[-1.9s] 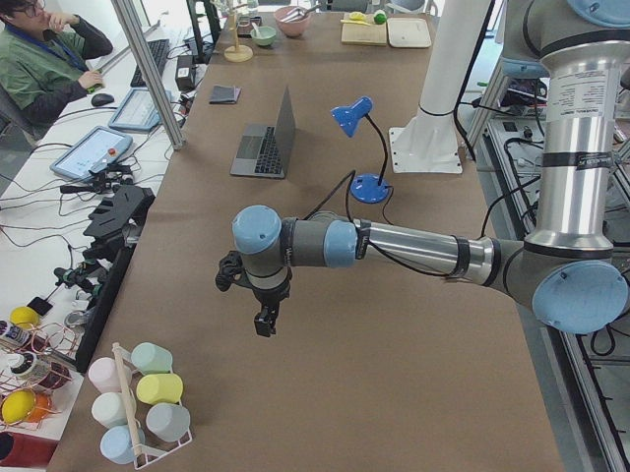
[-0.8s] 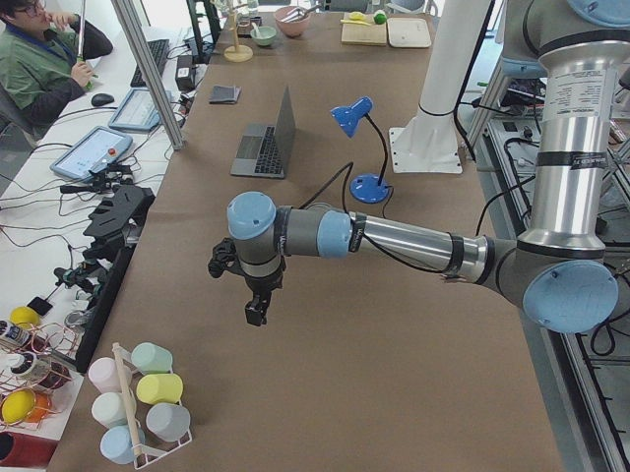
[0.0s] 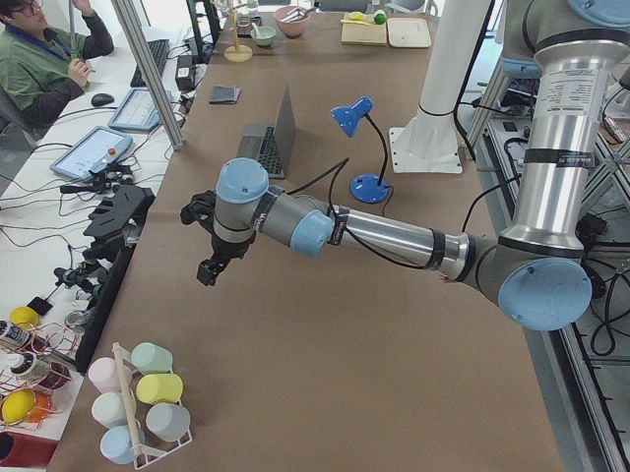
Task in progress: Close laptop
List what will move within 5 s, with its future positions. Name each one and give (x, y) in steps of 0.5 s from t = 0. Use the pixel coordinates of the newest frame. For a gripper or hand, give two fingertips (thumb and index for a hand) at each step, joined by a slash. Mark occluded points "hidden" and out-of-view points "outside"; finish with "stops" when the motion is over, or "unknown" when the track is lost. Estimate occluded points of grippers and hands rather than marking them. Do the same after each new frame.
hand on the left: (78, 60)/(89, 67) (80, 61)/(91, 67) (82, 64)/(91, 69) (83, 66)/(91, 72) (84, 68)/(92, 74) (85, 69)/(93, 76) (86, 70)/(94, 77) (88, 72)/(95, 79) stops
robot's left gripper: (211, 281)/(238, 257) (203, 261)/(232, 241) (220, 223)/(244, 202) (244, 179)/(261, 156) (264, 154)/(275, 131) (279, 134)/(286, 111) (287, 129)/(293, 110) (286, 132)/(292, 115) (287, 133)/(291, 125) (288, 131)/(288, 131) (287, 132)/(287, 132)
robot's right gripper: (316, 7)/outside (314, 7)/outside (313, 15)/(309, 8) (311, 30)/(309, 24) (312, 46)/(313, 38) (316, 61)/(319, 51) (320, 72)/(324, 61) (318, 81)/(322, 71) (316, 83)/(317, 80) (307, 84)/(307, 84) (297, 90)/(297, 90)

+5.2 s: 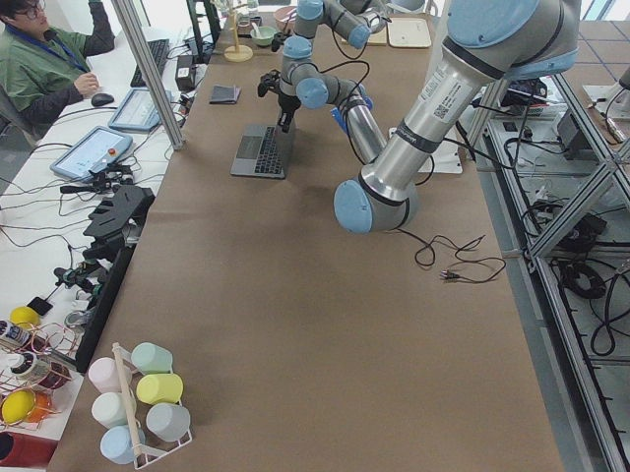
robot's left gripper: (285, 132)/(285, 132) (276, 132)/(276, 132) (265, 134)/(265, 134) (252, 136)/(252, 136) (243, 144)/(243, 144) (235, 148)/(235, 148) (231, 157)/(231, 157) (232, 167)/(232, 167) (233, 169)/(233, 169) (230, 156)/(230, 156) (238, 143)/(239, 141)
robot's right gripper: (292, 91)/(292, 91) (281, 95)/(281, 95) (275, 97)/(275, 97) (269, 98)/(269, 98) (258, 107)/(258, 107) (247, 114)/(247, 114) (244, 119)/(244, 119) (244, 123)/(244, 123) (244, 126)/(244, 126) (239, 119)/(239, 119) (255, 101)/(256, 98)

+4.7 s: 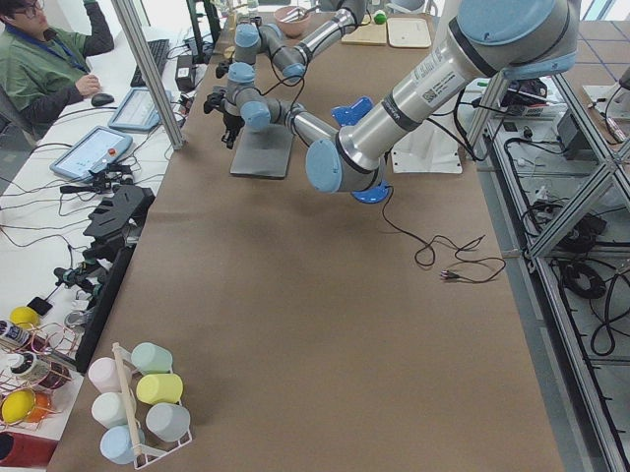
robot's left gripper: (230, 149)/(230, 149) (238, 146)/(242, 139) (226, 174)/(241, 155) (219, 235)/(240, 212) (247, 310)/(265, 279) (262, 334)/(277, 300) (274, 340)/(287, 305) (285, 339)/(298, 305) stops
robot's right gripper: (242, 115)/(242, 115) (261, 91)/(263, 85) (285, 55)/(283, 45) (308, 23)/(304, 14) (332, 9)/(329, 0) (339, 8)/outside (340, 8)/outside (340, 8)/outside (342, 8)/outside stops

